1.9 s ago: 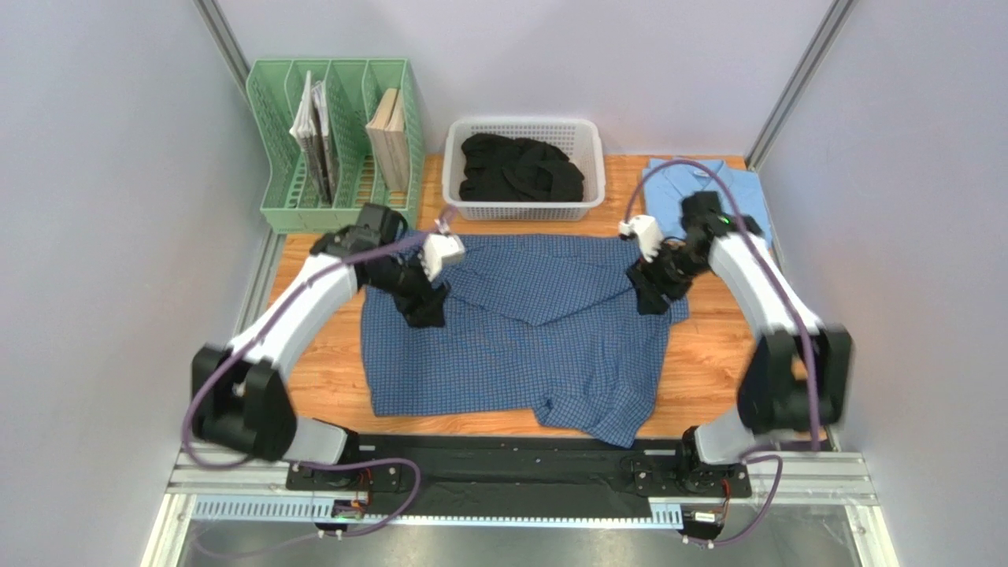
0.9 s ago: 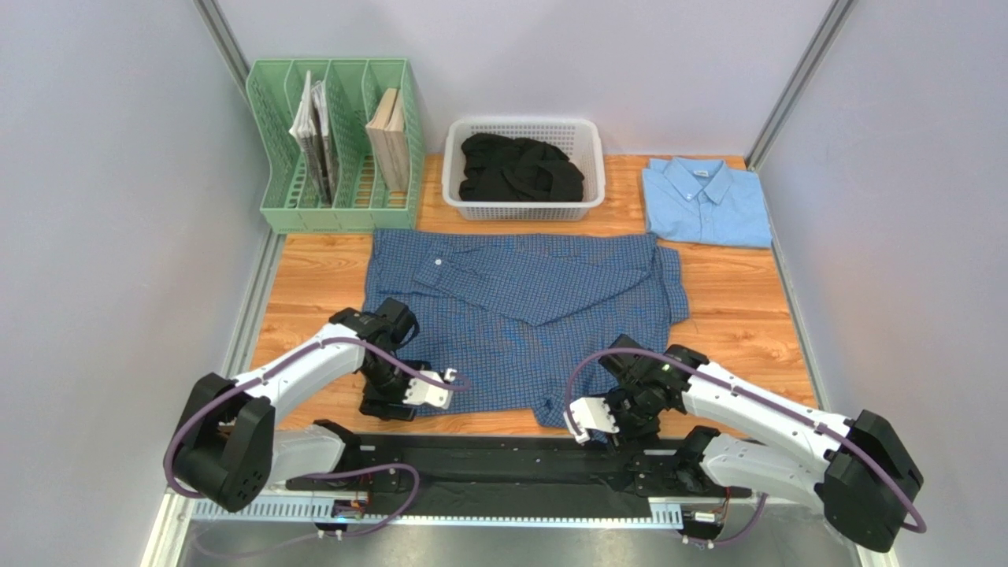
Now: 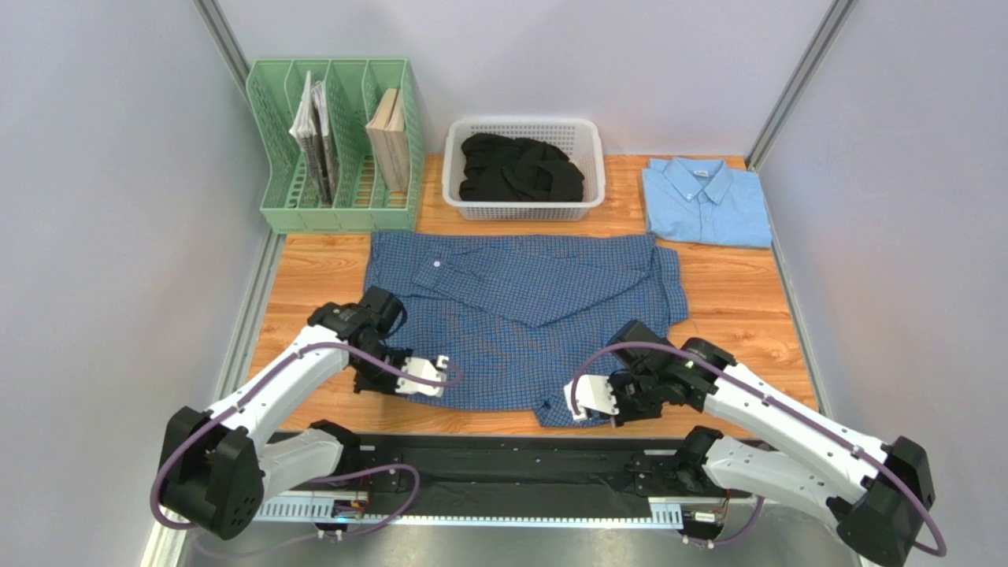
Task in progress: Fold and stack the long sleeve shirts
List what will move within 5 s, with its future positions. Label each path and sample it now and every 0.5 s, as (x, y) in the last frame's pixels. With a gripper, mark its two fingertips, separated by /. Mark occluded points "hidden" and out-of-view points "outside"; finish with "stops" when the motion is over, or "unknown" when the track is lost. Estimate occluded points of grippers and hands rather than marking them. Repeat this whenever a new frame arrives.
dark blue checked shirt: (524, 323) (521, 298) (521, 292) stops
robot's left gripper: (385, 390)/(385, 390) (389, 315)/(389, 315) (394, 280)/(394, 280) (389, 279)/(389, 279) (391, 264)/(391, 264) (378, 261)/(389, 275) (383, 300)/(393, 311) (386, 301)/(396, 313) (405, 272)/(417, 284) (388, 274)/(403, 281) (386, 279)/(401, 287)
robot's right gripper: (623, 412)/(623, 412) (627, 315)/(627, 315) (612, 260)/(612, 260) (612, 239)/(612, 239) (615, 238)/(615, 238) (635, 263)/(650, 251) (639, 327)/(648, 323) (647, 325)/(661, 318) (536, 341)/(536, 301) (506, 370)/(502, 355) (499, 317)/(499, 317)

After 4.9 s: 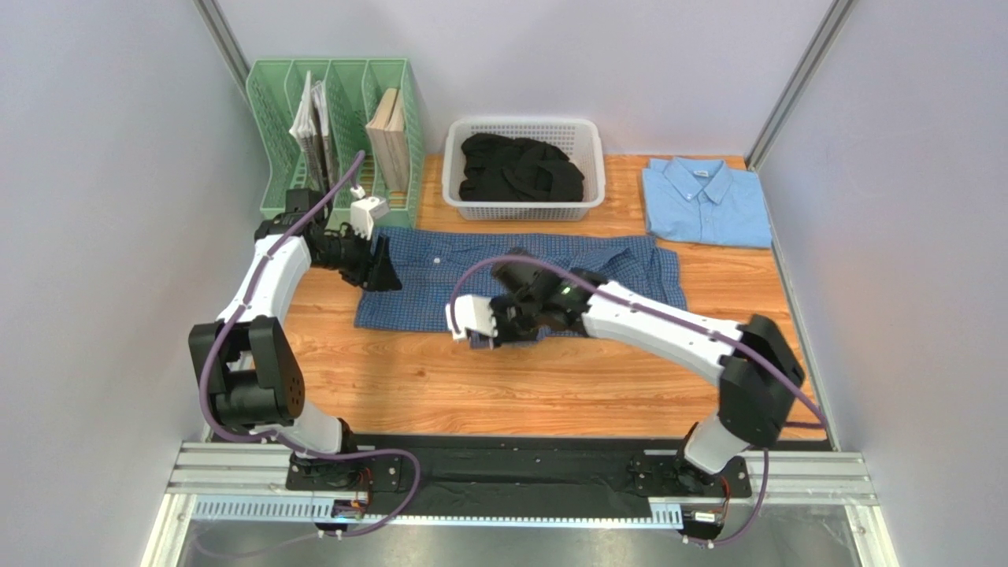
dark blue checked shirt: (520, 285) (520, 285) (520, 285) (519, 307) (515, 317) (513, 318) (513, 318) (516, 309) stops
robot's left gripper: (386, 279)/(401, 286) (390, 277)/(405, 284) (389, 300)/(403, 306) (377, 335)/(389, 342) (415, 252)/(429, 281) (514, 264)/(507, 297) (516, 298)/(508, 313) (506, 219)/(506, 219) (503, 125)/(503, 125) (474, 207)/(474, 207) (492, 152)/(492, 152)
robot's right gripper: (500, 334)/(500, 334) (522, 260)/(528, 244) (628, 298)/(638, 288) (646, 339)/(655, 328) (631, 325)/(649, 300) (618, 317)/(642, 288) (627, 315)/(653, 288) (634, 301)/(660, 287) (628, 307)/(640, 304) (619, 310)/(624, 309) (573, 292)/(573, 292)

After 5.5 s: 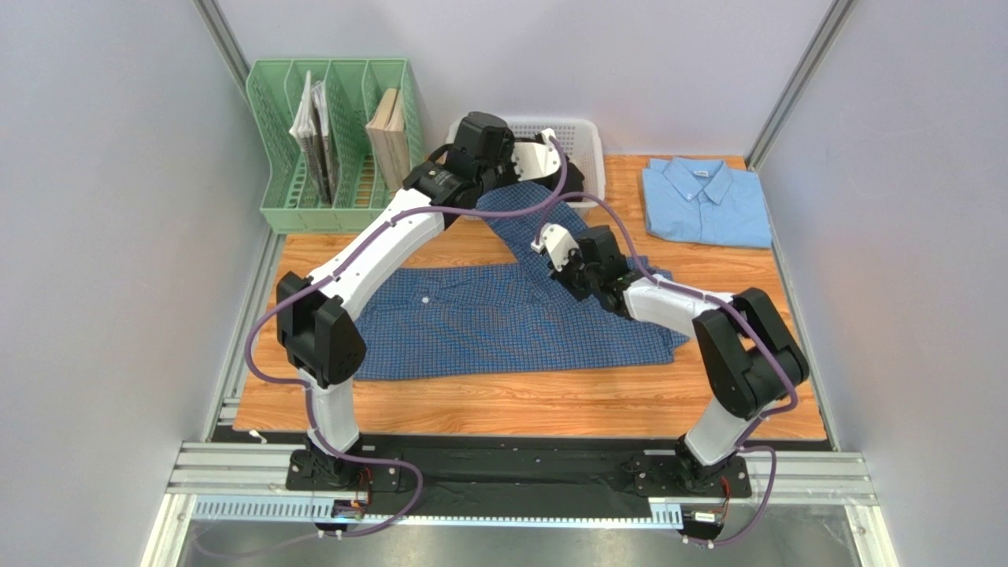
robot's left gripper: (492, 158)/(492, 158) (488, 156)/(488, 156) (452, 244)/(452, 244) (423, 328)/(422, 337) (419, 326)/(421, 355) (426, 335)/(435, 347) (429, 345)/(434, 350) (413, 316)/(413, 316) (415, 304)/(418, 307) (415, 318)/(415, 318) (406, 307)/(416, 319)
robot's right gripper: (565, 279)/(565, 279) (575, 284)/(575, 283) (604, 322)/(611, 306) (633, 324)/(648, 308) (622, 295)/(637, 280) (618, 290)/(635, 278) (622, 296)/(639, 284) (625, 296)/(642, 284) (626, 295)/(640, 287) (639, 313)/(646, 308) (651, 315)/(669, 303)

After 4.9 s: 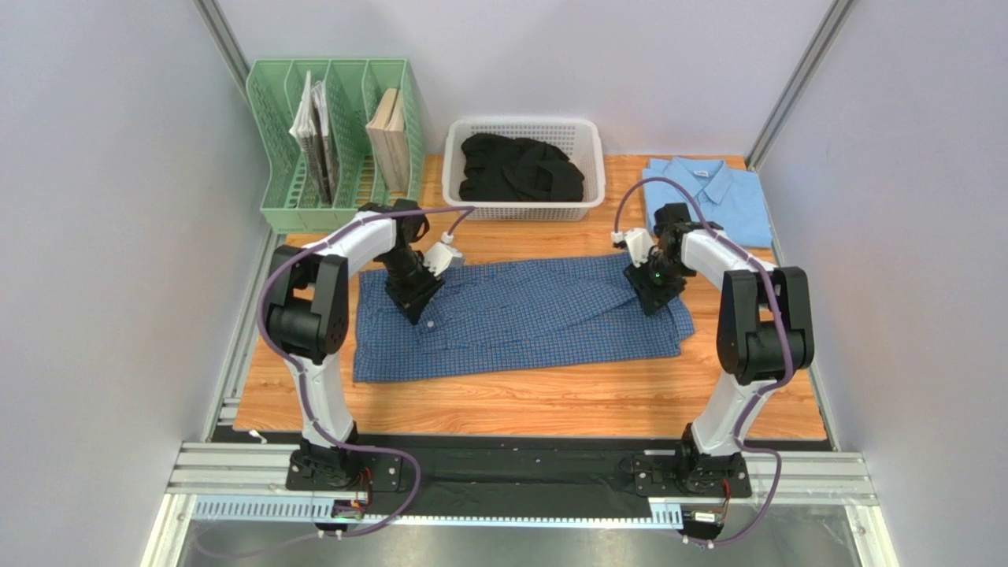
robot's left gripper: (409, 316)/(416, 323) (402, 297)/(407, 311) (406, 299)/(417, 317) (361, 309)/(386, 303) (363, 329)/(386, 316) (386, 330)/(399, 317) (393, 324)/(397, 321) (393, 323)/(394, 322) (390, 315)/(390, 315) stops
robot's right gripper: (647, 313)/(656, 306) (636, 284)/(641, 281) (639, 302)/(646, 299) (596, 295)/(610, 290) (522, 322)/(531, 316) (509, 323)/(517, 319) (499, 323)/(506, 320) (462, 314)/(462, 314) (462, 320)/(463, 320) (475, 311)/(476, 311) (470, 312)/(470, 312)

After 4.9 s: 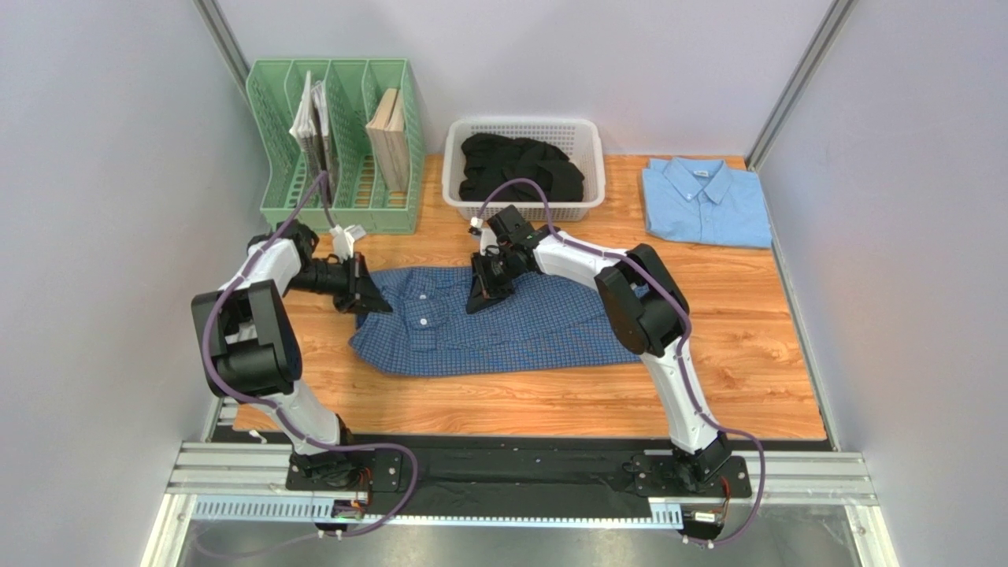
robot's left gripper: (392, 311)/(392, 311) (361, 325)/(384, 313) (386, 322)/(386, 322) (394, 298)/(394, 298) (383, 303)/(396, 295) (352, 322)/(376, 311) (367, 312)/(383, 306) (387, 299)/(387, 299) (401, 295)/(404, 293) (346, 309)/(375, 301) (360, 312)/(387, 308)

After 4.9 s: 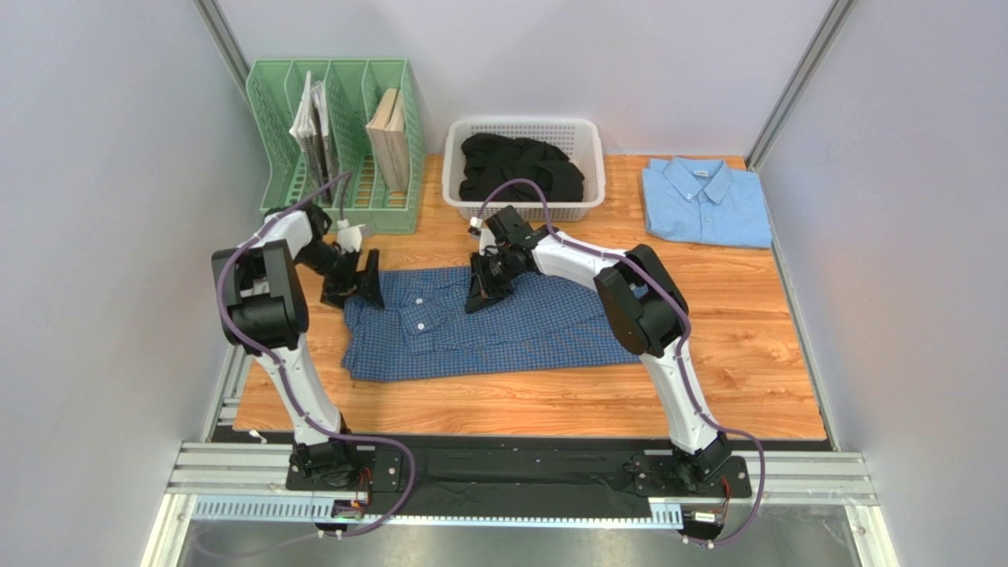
dark blue checked shirt: (513, 320) (513, 320) (526, 317) (546, 315) (553, 315) (558, 314) (567, 315) stops
robot's left gripper: (356, 312)/(383, 308) (385, 323)/(392, 321) (415, 300)/(415, 300) (452, 292)/(452, 292) (473, 284)/(473, 284) (489, 297)/(489, 297) (508, 306)/(521, 305) (517, 298)/(552, 307) (519, 295)/(548, 321) (458, 289)/(483, 305) (564, 348)/(574, 368)
robot's right gripper: (468, 312)/(469, 312) (468, 312)/(469, 312) (468, 312)/(469, 312) (468, 312)/(469, 312) (483, 307)/(486, 307) (526, 292)/(530, 293) (563, 292)/(568, 294) (566, 292)/(574, 294) (579, 289)/(587, 291) (594, 304)/(602, 307) (611, 305)/(619, 309)

